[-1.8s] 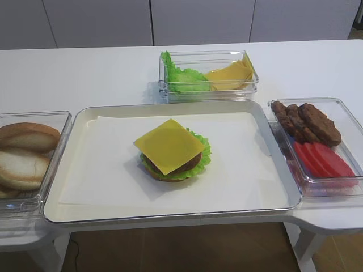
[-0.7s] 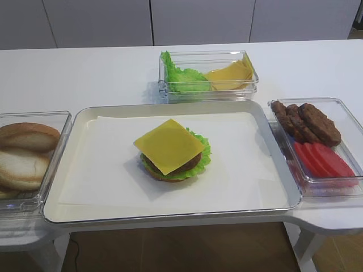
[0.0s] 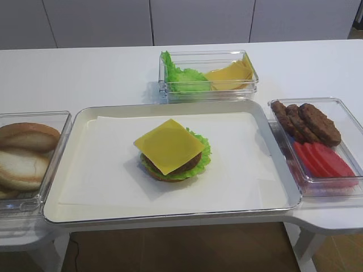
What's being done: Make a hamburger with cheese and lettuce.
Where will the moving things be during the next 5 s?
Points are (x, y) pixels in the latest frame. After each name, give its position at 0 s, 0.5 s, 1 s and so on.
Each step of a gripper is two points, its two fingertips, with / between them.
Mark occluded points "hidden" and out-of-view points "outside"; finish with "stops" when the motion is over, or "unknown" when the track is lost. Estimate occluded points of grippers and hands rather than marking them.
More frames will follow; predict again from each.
brown bun half: (27, 139) (27, 139) (27, 139) (27, 139) (27, 139) (26, 139) (26, 139) (26, 138) (23, 130) (23, 122) (25, 120)
pale bun half: (19, 169) (19, 169) (19, 169) (19, 169) (19, 169) (19, 169) (18, 169) (19, 166) (21, 159) (18, 163) (15, 169)

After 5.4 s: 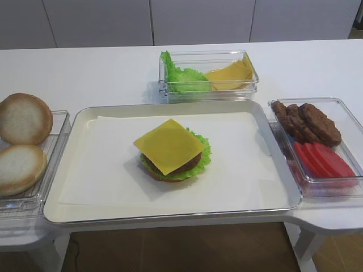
sesame top bun: hidden (40, 65) (136, 93) (149, 108) (153, 111) (155, 115) (157, 118) (158, 120) (158, 121) (160, 123) (164, 128)
black gripper: outside (31, 58)/(54, 51) (129, 86)/(154, 91) (152, 108)/(171, 106) (157, 114)/(174, 110) (160, 118)/(176, 114) (162, 123)/(178, 117) (163, 126)/(179, 119) (164, 129)/(180, 121) (167, 134)/(181, 123) (172, 142)/(184, 129)

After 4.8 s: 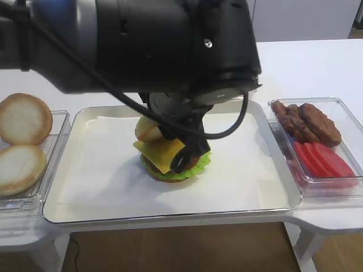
sesame top bun: (162, 126) (168, 132) (168, 135) (170, 137) (172, 139) (173, 141) stops
burger base with lettuce, patty and cheese: (172, 153) (172, 153) (172, 153) (172, 152) (172, 151) (172, 149) (172, 147) stops
white paper sheet: (166, 160) (166, 160) (166, 160) (166, 160) (166, 159) (165, 156) (165, 154) stops
black gripper: (169, 138)/(182, 126) (176, 149)/(187, 133) (179, 154)/(189, 138) (183, 158)/(192, 141) (187, 162)/(196, 145) (189, 164)/(198, 147) (190, 167)/(200, 148) (189, 160)/(201, 145) (177, 115)/(199, 120) (149, 70)/(180, 88) (58, 21)/(92, 28)

